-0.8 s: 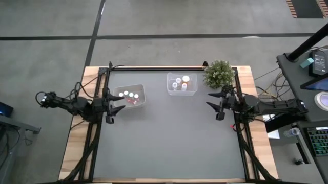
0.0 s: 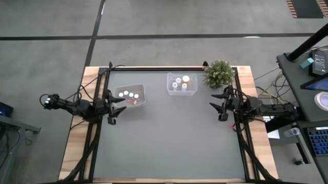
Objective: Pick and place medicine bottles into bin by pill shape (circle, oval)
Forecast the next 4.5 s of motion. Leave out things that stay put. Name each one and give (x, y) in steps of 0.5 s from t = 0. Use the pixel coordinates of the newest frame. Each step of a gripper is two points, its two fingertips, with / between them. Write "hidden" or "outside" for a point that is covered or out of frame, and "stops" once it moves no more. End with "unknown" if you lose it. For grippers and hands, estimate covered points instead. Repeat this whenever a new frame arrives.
robot's left gripper: (127, 101)/(128, 108) (128, 101)/(129, 108) (130, 103)/(131, 109) (131, 104)/(132, 110) stops

